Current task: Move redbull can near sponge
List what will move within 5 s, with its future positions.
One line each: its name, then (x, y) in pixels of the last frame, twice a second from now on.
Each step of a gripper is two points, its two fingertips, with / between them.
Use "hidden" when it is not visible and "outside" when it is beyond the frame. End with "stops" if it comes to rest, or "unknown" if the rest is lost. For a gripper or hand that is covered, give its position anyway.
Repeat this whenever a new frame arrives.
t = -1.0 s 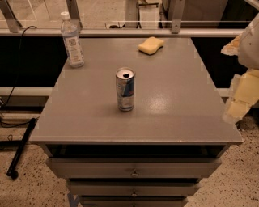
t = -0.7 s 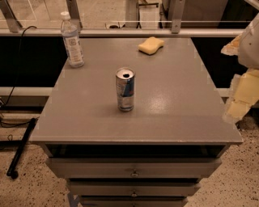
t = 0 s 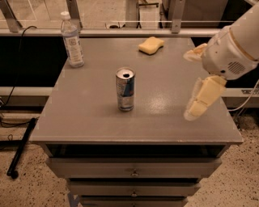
Red Bull can: (125, 89) (125, 89) (125, 89) (127, 88) (132, 84) (137, 80) (138, 78) (143, 73) (157, 57) (169, 43) (181, 29)
robot gripper: (189, 117)/(185, 56) (167, 116)/(163, 58) (145, 115)/(142, 61) (131, 111)/(129, 63) (130, 100)/(132, 64) (130, 88)/(134, 65) (129, 84)/(134, 65) (134, 79)/(139, 60) (148, 63)/(154, 43) (160, 47)/(167, 31) (172, 31)/(180, 18)

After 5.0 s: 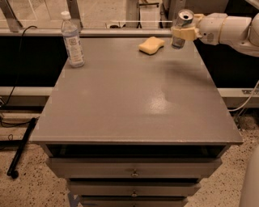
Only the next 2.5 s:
Red Bull can: (181, 29) (176, 31) (172, 35) (168, 37) (167, 40) (166, 40)
robot gripper: (172, 31)/(180, 18) (167, 32)/(174, 20) (163, 36)/(169, 24) (160, 37)/(166, 27) (158, 38)/(165, 30) (154, 43)/(162, 28)

